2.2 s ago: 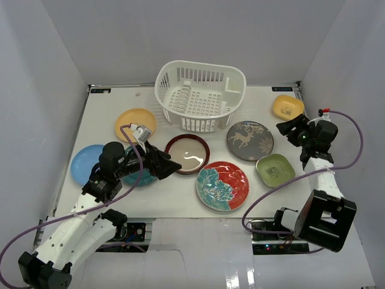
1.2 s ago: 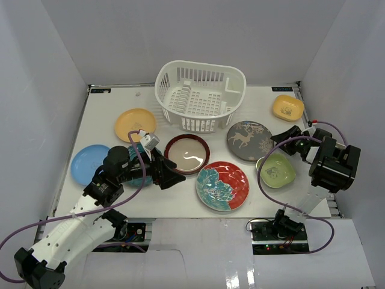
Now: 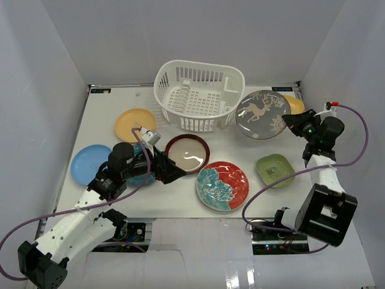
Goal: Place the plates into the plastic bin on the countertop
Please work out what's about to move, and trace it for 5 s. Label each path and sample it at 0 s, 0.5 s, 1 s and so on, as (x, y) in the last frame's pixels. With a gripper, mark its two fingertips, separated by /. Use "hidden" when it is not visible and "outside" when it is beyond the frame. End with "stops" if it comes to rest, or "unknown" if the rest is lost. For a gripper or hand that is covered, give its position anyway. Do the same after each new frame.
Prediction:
grey deer plate: (263, 114) (228, 86) (205, 91) (204, 102) (206, 104) (206, 104) (206, 104) hidden hidden (206, 105) (203, 106)
red plate with teal flower: (223, 186) (223, 186) (223, 186) (223, 186) (224, 186) (221, 174) (213, 142) (205, 100) (202, 97) (199, 97) (195, 100)
robot's left gripper: (176, 163)/(186, 172) (175, 167)/(187, 170) (181, 186)/(193, 186) (192, 185)/(205, 185) (200, 184)/(202, 184) (196, 184)/(196, 184) (191, 144)/(191, 144) (185, 83)/(185, 83) (184, 93)/(184, 93) (179, 100)/(191, 92) (171, 107)/(186, 103)
robot's right gripper: (283, 116)/(283, 116) (250, 78)/(250, 78) (217, 84)/(217, 84) (212, 86)/(226, 89) (222, 112)/(235, 111) (236, 152)/(245, 150) (252, 143)/(260, 141) (246, 155)/(255, 153) (240, 160)/(249, 159) (226, 166)/(238, 165) (212, 166)/(223, 168)

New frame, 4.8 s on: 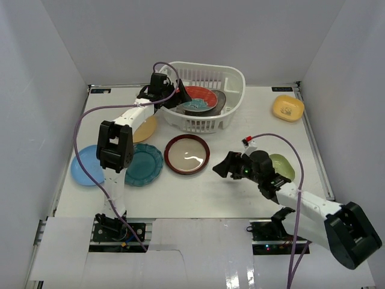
red plate with teal flower: (197, 99) (192, 101) (187, 103) stops
beige plate with dark red rim: (187, 154) (187, 156) (187, 157) (193, 157) (193, 126) (190, 97) (188, 101) stops
teal scalloped plate: (140, 164) (140, 164) (140, 164) (140, 164) (140, 164) (140, 164) (140, 164) (141, 162) (149, 156) (157, 159) (165, 161)
white plastic bin: (200, 97) (194, 99) stops
robot's left gripper: (175, 104)/(190, 99) (169, 110)/(185, 107) (169, 88)/(183, 82) (148, 117)/(164, 111) (125, 166)/(138, 153) (124, 190)/(136, 174) (129, 190)/(138, 173) (133, 181)/(137, 169) (139, 173)/(140, 173) (146, 170)/(146, 170) (157, 179)/(157, 179)
robot's right gripper: (214, 167)/(225, 168) (207, 162)/(215, 166) (204, 156)/(205, 157) (217, 166)/(217, 166) (211, 108)/(211, 108) (209, 92)/(209, 92) (204, 96)/(207, 97) (204, 90)/(217, 93) (203, 157)/(214, 157) (189, 171)/(198, 176) (185, 167)/(191, 174)

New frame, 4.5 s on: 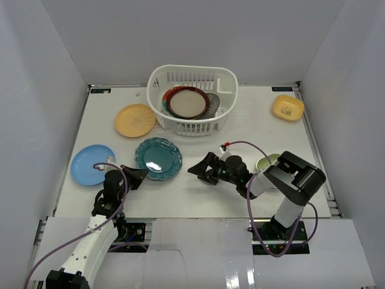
teal scalloped plate: (158, 159) (166, 161) (174, 163) (180, 109) (183, 93) (185, 99) stops
round orange plate: (135, 120) (135, 120) (135, 120) (135, 120) (135, 120) (135, 120) (136, 120) (136, 120) (131, 113) (126, 83) (133, 82)
robot's left gripper: (147, 171)/(147, 171) (158, 179)/(158, 179) (159, 179)/(165, 175) (132, 138)/(148, 136) (129, 144)/(146, 139) (126, 133)/(143, 123) (112, 126)/(123, 115) (116, 128)/(121, 122) (117, 127)/(117, 127) (100, 95)/(100, 95) (113, 97)/(113, 97)
robot's right gripper: (188, 170)/(197, 175) (185, 167)/(191, 174) (192, 172)/(193, 172) (198, 111)/(199, 111) (196, 88)/(197, 88) (195, 92)/(204, 96) (201, 84)/(216, 87) (182, 132)/(192, 129) (146, 163)/(156, 158) (113, 163)/(127, 158) (114, 160)/(123, 157)

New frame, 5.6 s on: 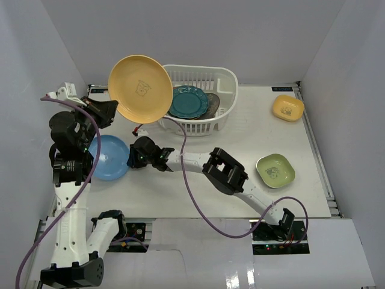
round orange plate: (141, 89) (144, 93) (146, 94) (164, 89) (184, 87) (191, 94) (189, 97) stops
round blue plate: (108, 158) (123, 168) (126, 170) (154, 170) (191, 150) (216, 117) (205, 97) (189, 95) stops
robot's left gripper: (115, 100)/(115, 100) (120, 104)/(120, 104) (123, 106)/(123, 106) (141, 102)/(141, 102) (168, 80)/(168, 80) (165, 92)/(177, 89) (151, 97)/(169, 93) (167, 162)/(181, 161) (197, 185)/(212, 191) (214, 190)/(230, 197) (229, 183)/(245, 190)
robot's right gripper: (128, 163)/(131, 163) (152, 163)/(160, 160) (142, 166)/(152, 163) (174, 163)/(174, 163) (220, 150)/(220, 150) (242, 114)/(242, 114) (229, 87)/(229, 87) (207, 85)/(216, 88) (285, 94)/(296, 102) (272, 107)/(284, 110) (273, 105)/(273, 105)

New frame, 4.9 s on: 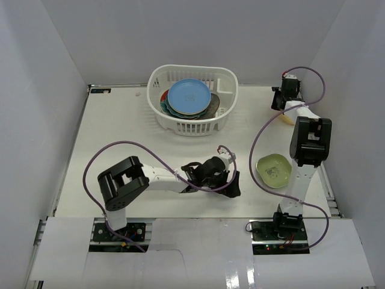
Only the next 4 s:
square orange dish: (289, 111) (277, 108) (280, 104) (250, 96) (198, 97) (183, 97) hidden (185, 98) (185, 98)
square green dish: (276, 170) (276, 170) (274, 170) (244, 178) (207, 175) (187, 159) (188, 98) (185, 95) (185, 96)
robot's left gripper: (225, 186)/(240, 193) (243, 173)/(258, 177) (255, 166)/(259, 166) (227, 173)/(227, 173) (186, 176)/(186, 176) (168, 157)/(168, 157) (168, 97)/(168, 97) (164, 91)/(176, 88) (150, 91)/(169, 89)
robot's right gripper: (275, 106)/(275, 106) (266, 102)/(266, 102) (270, 101)/(270, 101) (237, 97)/(237, 97) (179, 92)/(179, 92) (181, 88)/(193, 81) (235, 117)/(235, 117) (234, 143)/(236, 142) (231, 145)/(246, 141)

